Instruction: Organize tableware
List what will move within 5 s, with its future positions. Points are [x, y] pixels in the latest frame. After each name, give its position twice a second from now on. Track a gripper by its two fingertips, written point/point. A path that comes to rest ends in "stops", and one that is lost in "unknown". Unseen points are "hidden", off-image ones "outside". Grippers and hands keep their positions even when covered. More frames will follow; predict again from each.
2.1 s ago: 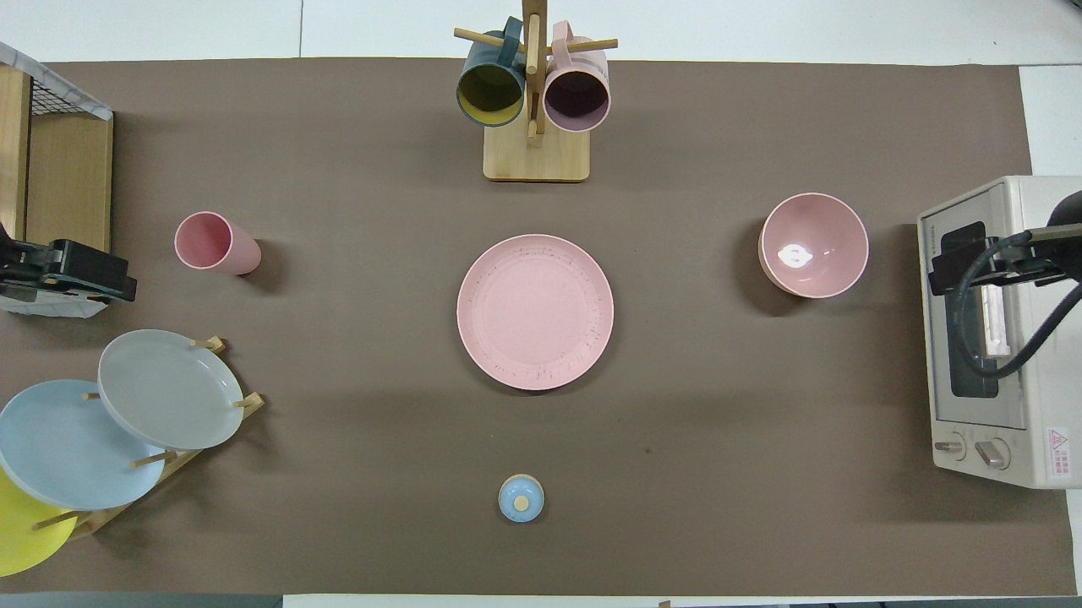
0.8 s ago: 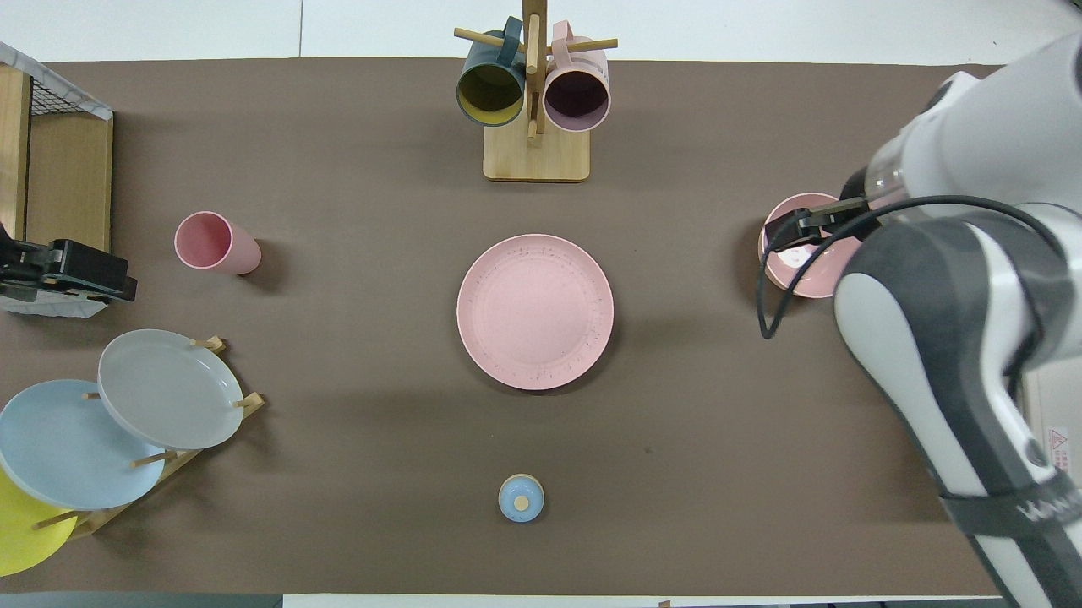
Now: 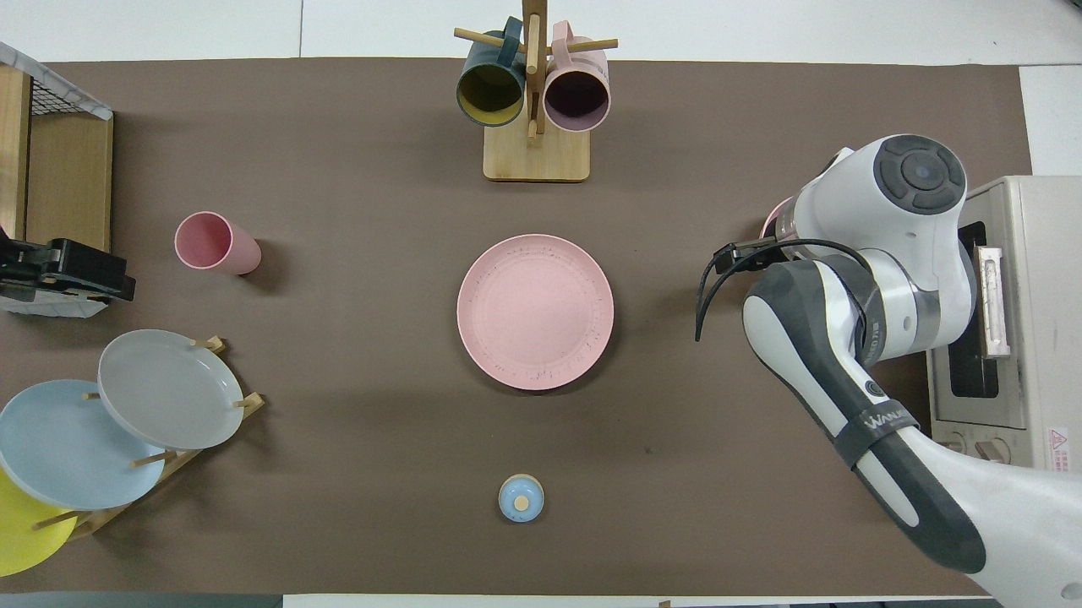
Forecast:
pink bowl: [813, 245] [813, 245] hidden hidden hidden [623, 279] [552, 292] [539, 306] stops
pink cup: [216, 243] [216, 243] [216, 243] [216, 243] [216, 243] [216, 243] [215, 243] [209, 238] [182, 224] [256, 236] [378, 255]
robot's left gripper: [122, 288]/[28, 290] [125, 276]/[32, 278] [204, 232]/[130, 236] [246, 221]/[181, 225] [260, 232]/[199, 238] [260, 238]/[215, 243] [237, 240]/[234, 241] [225, 226]/[222, 227] [206, 218]/[202, 219] [239, 216]/[235, 216] [405, 238]/[400, 239]
robot's right gripper: [786, 260]/[727, 268] [774, 277]/[738, 281] [780, 277]/[754, 282] [776, 278]/[769, 279] [698, 276]/[695, 277] [521, 311]/[517, 311] [494, 296]/[491, 296] [491, 318]/[488, 318] [511, 316]/[479, 319] [716, 236]/[634, 238] [955, 250]/[858, 251]

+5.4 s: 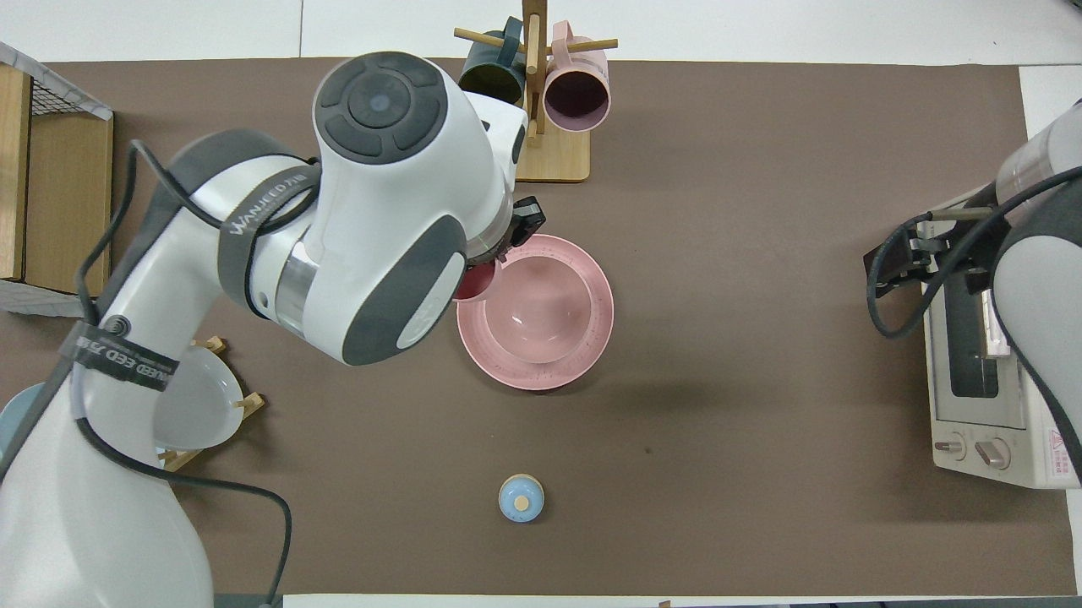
pink cup: [480, 272] hidden hidden hidden [539, 307] stops
robot's left gripper: [497, 251]/[494, 253] [545, 287]/[542, 289] [554, 299]/[551, 301] [558, 298]/[547, 304] [566, 275]/[509, 306] [470, 246]/[399, 275] [301, 231]/[222, 249] [155, 259]/[71, 266] [153, 279]/[64, 283] [166, 304]/[78, 307] [163, 284]/[74, 288]
robot's right gripper: [967, 283]/[876, 286] [980, 287]/[890, 289] [990, 277]/[901, 277] [1021, 279]/[931, 274] [1008, 281]/[919, 278] [1009, 294]/[919, 291] [1012, 303]/[921, 301] stops

